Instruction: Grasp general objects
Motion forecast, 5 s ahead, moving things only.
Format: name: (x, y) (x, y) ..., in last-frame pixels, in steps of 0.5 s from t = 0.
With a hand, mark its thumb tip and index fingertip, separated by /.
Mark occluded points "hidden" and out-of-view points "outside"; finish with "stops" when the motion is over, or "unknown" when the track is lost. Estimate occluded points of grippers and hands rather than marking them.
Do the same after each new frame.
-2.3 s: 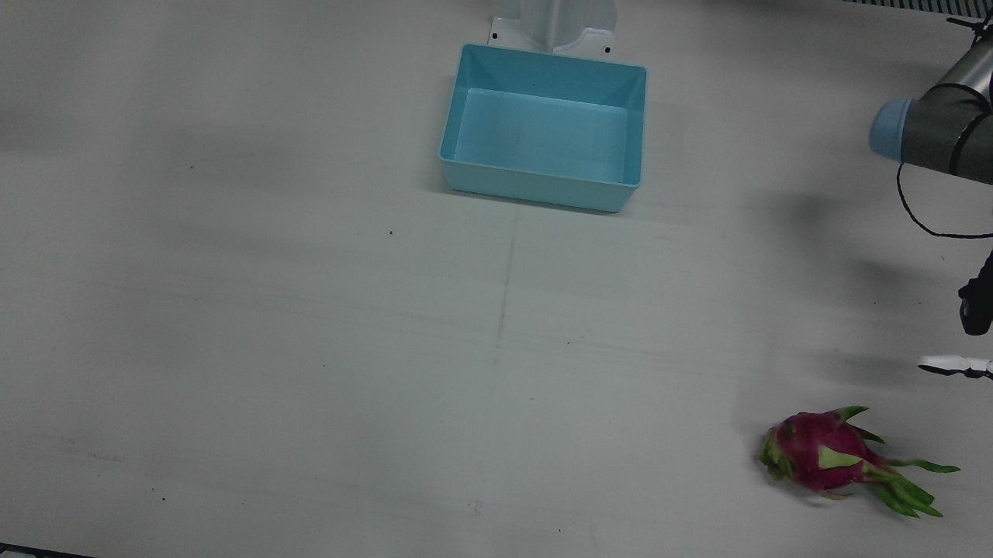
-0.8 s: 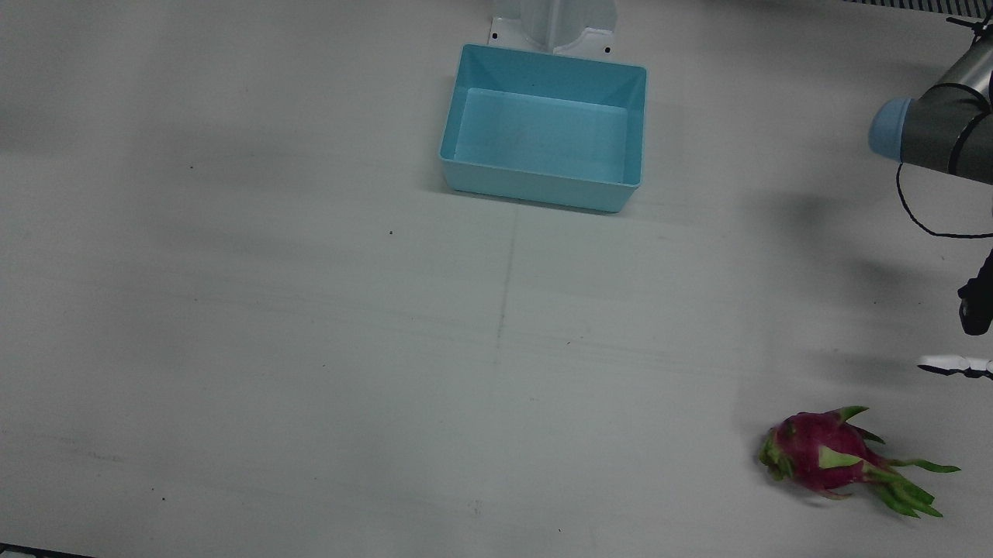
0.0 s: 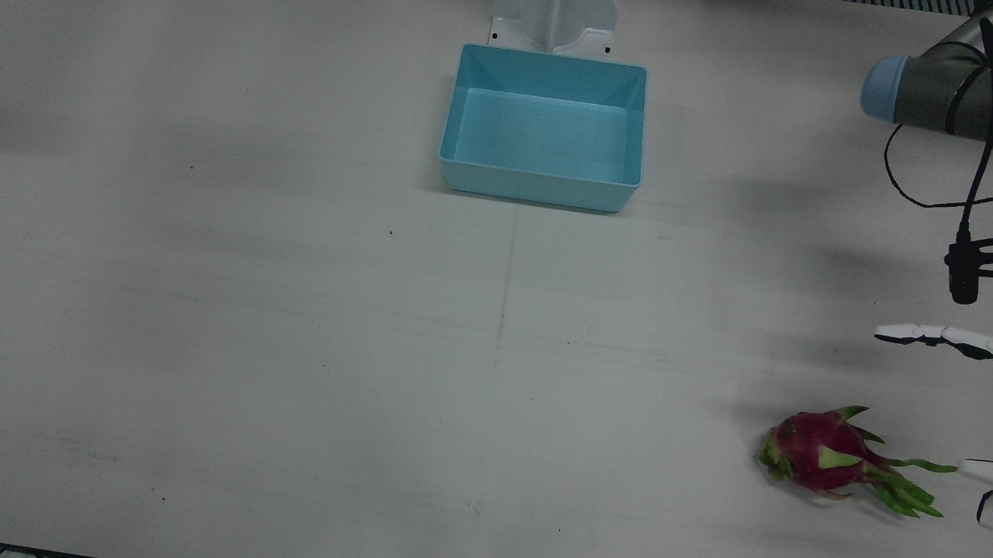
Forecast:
white five-fingered robot hand: (878, 332)/(962, 467) (869, 358)/(941, 486) (860, 384)/(920, 505) (849, 405)/(896, 519) (816, 380)/(834, 488) (815, 383)/(835, 489) (812, 391)/(836, 496) (807, 398)/(833, 504) (809, 404)/(838, 506) (810, 406)/(843, 506) (804, 400)/(850, 504)

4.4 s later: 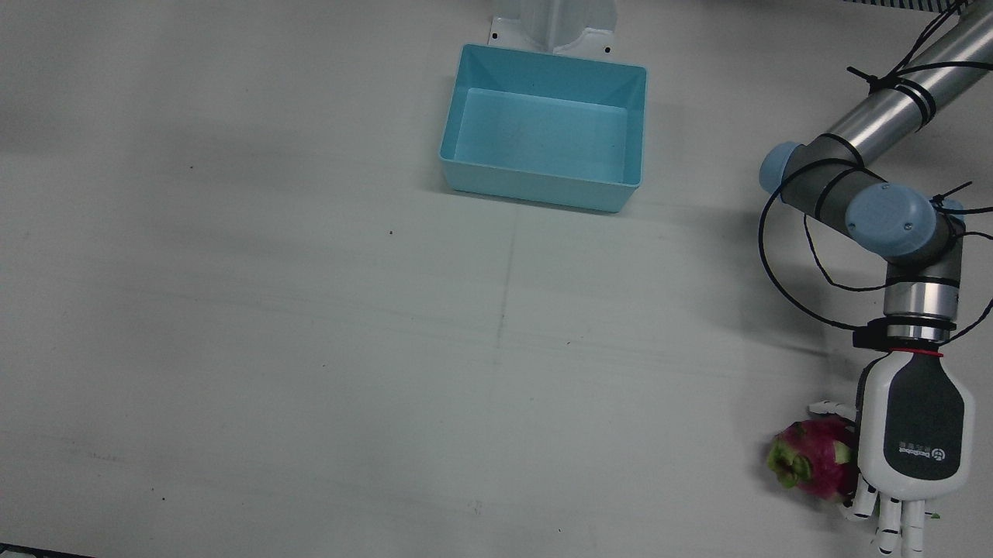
pink dragon fruit: (836, 462) (837, 457) (838, 452) (839, 444) (828, 392) (744, 293) (658, 198) (572, 109) (526, 60) (523, 51) (532, 71)
white five-fingered robot hand: (811, 408)/(841, 507) (806, 401)/(848, 505) (800, 395)/(856, 503) (794, 384)/(861, 497) (782, 326)/(832, 446) (744, 240)/(725, 341) (682, 159)/(625, 241) (590, 85)/(536, 148) (542, 43)/(489, 95) (540, 36)/(485, 83) (550, 31)/(486, 78)

